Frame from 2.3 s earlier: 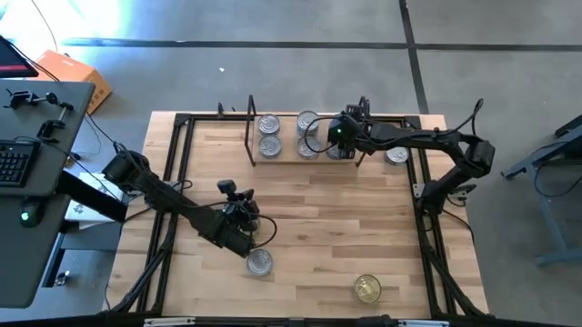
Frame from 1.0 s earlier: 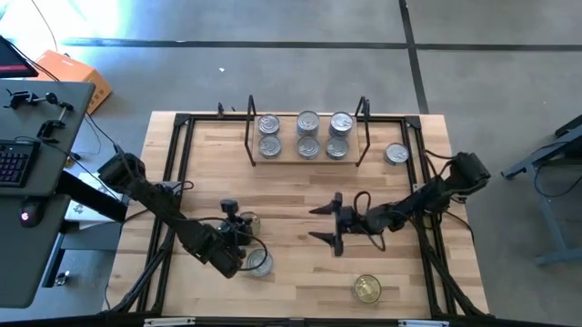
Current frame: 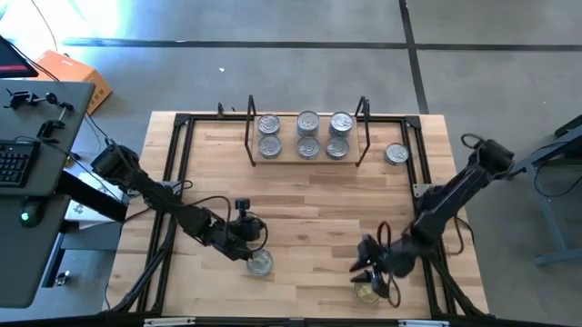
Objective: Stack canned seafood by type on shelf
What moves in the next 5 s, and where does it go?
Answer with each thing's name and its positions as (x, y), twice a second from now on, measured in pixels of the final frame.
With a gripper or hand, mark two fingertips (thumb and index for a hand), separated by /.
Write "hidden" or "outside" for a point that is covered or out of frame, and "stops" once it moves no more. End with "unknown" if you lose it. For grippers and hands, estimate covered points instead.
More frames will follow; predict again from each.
gold-lidded can with green label: (366, 289) (351, 280) (333, 252) (316, 219) (312, 218) (324, 255) (316, 247) (307, 229) (307, 226) (306, 224) (302, 222)
robot's left gripper: (266, 224)/(266, 225) (269, 219)/(269, 219) (278, 225)/(278, 226) (291, 206)/(291, 207) (282, 215)/(282, 215) (282, 217)/(282, 217) (283, 217)/(283, 217) (289, 231)/(288, 233) (300, 234)/(297, 239) (301, 235)/(301, 236) (299, 232)/(299, 232)
robot's right gripper: (351, 279)/(349, 271) (357, 291)/(357, 291) (313, 229)/(313, 228) (319, 185)/(319, 185) (304, 230)/(304, 230) (311, 241)/(311, 241) (312, 234)/(312, 234) (307, 209)/(307, 209) (323, 218)/(323, 218) (323, 227)/(323, 224) (322, 232)/(322, 218)

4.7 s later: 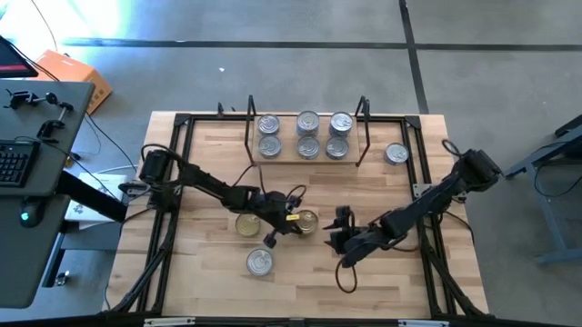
gold-lidded can with green label: (306, 223) (299, 221) (294, 221) (289, 216) (283, 206) hidden hidden hidden (276, 187) hidden hidden
robot's left gripper: (302, 233)/(302, 233) (296, 227)/(296, 227) (292, 224)/(292, 224) (296, 211)/(296, 211) (290, 202)/(289, 208) (286, 196)/(279, 208) (290, 195)/(280, 205) (290, 183)/(282, 196) (272, 176)/(267, 193) (276, 181)/(272, 195) (281, 170)/(280, 177)
robot's right gripper: (325, 240)/(324, 229) (317, 230)/(316, 217) (303, 224)/(302, 212) (299, 225)/(299, 217) (299, 224)/(298, 216) (308, 220)/(309, 212) stops

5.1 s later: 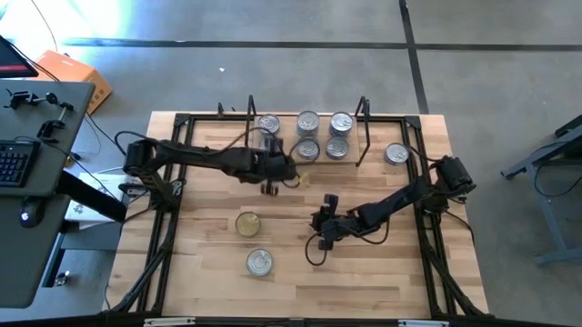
gold-lidded can with green label: hidden (285, 126) (283, 124) hidden hidden hidden hidden (267, 121) stops
silver can with blue label: (260, 263) (260, 263) (260, 263) (260, 263) (260, 263) (260, 263) (260, 263) (260, 263) (260, 263) (269, 242) (278, 218)
robot's left gripper: (281, 160)/(281, 167) (274, 114)/(276, 121) (271, 113)/(273, 121) (273, 119)/(274, 131) (268, 118)/(269, 131) (264, 116)/(265, 131) (267, 117)/(270, 134) (267, 169)/(271, 184) (250, 236)/(250, 251) (270, 239)/(270, 251) (285, 212)/(284, 222)
robot's right gripper: (310, 224)/(311, 216) (309, 221)/(310, 214) (309, 221)/(310, 214) (309, 221)/(311, 214) (309, 221)/(311, 214) (309, 221)/(311, 214) (315, 225)/(316, 217) (344, 216)/(348, 209) (329, 212)/(332, 205) (316, 205)/(319, 198) (316, 206)/(319, 199)

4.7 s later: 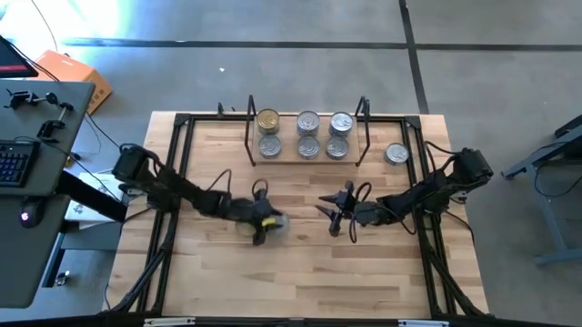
silver can with blue label: (277, 224) (279, 213) (283, 208) (286, 204) (286, 204) (288, 201) (293, 200) (299, 202) (300, 203) (305, 190) (309, 164)
robot's left gripper: (282, 218)/(282, 228) (277, 220)/(274, 230) (280, 217)/(278, 223) (289, 212)/(289, 212) (285, 217)/(284, 220) (284, 209)/(282, 216) (287, 210)/(287, 210) (298, 211)/(298, 211) (299, 213)/(299, 213) (296, 207)/(295, 209) (253, 189)/(254, 191)
robot's right gripper: (316, 206)/(319, 199) (316, 206)/(319, 199) (313, 227)/(313, 218) (304, 225)/(302, 211) (298, 220)/(296, 207) (298, 228)/(297, 214) (301, 228)/(298, 214) (303, 215)/(300, 203) (304, 215)/(301, 204) (306, 209)/(306, 202) (309, 162)/(310, 156)

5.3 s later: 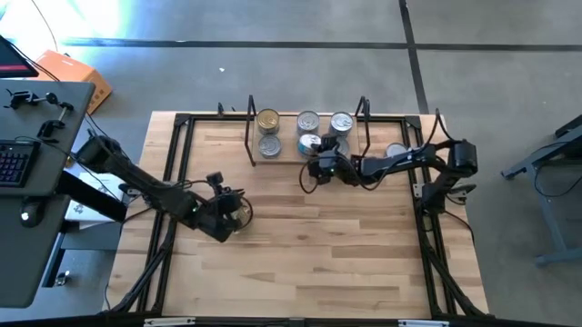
silver can with dark label: (396, 154) (396, 154) (396, 154) (396, 154) (396, 154) hidden hidden hidden (308, 207) stops
human hand: outside outside outside outside outside (481, 209)/(472, 215) (476, 96)/(470, 102) (476, 46)/(470, 51) (483, 21)/(473, 26) outside outside
robot's left gripper: (243, 189)/(244, 190) (245, 191)/(246, 192) (247, 192)/(248, 193) (254, 194)/(254, 196) (256, 195)/(256, 196) (256, 195)/(256, 196) (256, 195)/(256, 196) (258, 204)/(259, 206) (281, 221)/(281, 223) (296, 217)/(293, 223) (304, 218)/(302, 221)
robot's right gripper: (312, 153)/(312, 146) (309, 156)/(311, 143) (302, 176)/(306, 160) (365, 201)/(372, 190) (396, 170)/(398, 169) (397, 155)/(397, 155) (388, 165)/(388, 165) (367, 202)/(367, 202) (310, 215)/(310, 215) (320, 211)/(320, 211) (327, 222)/(327, 222)

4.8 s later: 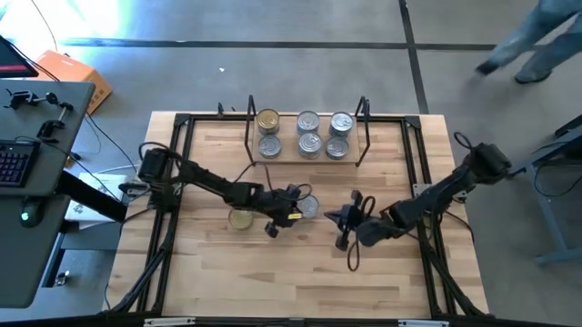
gold-lidded can: (241, 218) (241, 218) (241, 218) (241, 218) (241, 218) (241, 218) (241, 218) (241, 218) hidden (241, 218) (264, 216)
silver can with dark label: (307, 206) (313, 215) (317, 219) (322, 219) (328, 196) (334, 168) (338, 145) stops
robot's left gripper: (301, 213)/(296, 220) (311, 221)/(311, 222) (316, 222)/(316, 222) (312, 210)/(312, 211) (281, 202)/(281, 203) (277, 209)/(277, 211) (276, 211)/(276, 213) (276, 211)/(276, 213) (275, 222)/(275, 224) (223, 213)/(223, 214) (261, 209)/(262, 211)
robot's right gripper: (325, 215)/(325, 215) (327, 226)/(328, 221) (317, 231)/(317, 216) (314, 225)/(315, 219) (327, 195)/(328, 189) (333, 153)/(334, 146) (333, 152)/(334, 142) (327, 151)/(332, 141) (307, 220)/(308, 208) (300, 219)/(303, 208) (298, 212)/(301, 201)

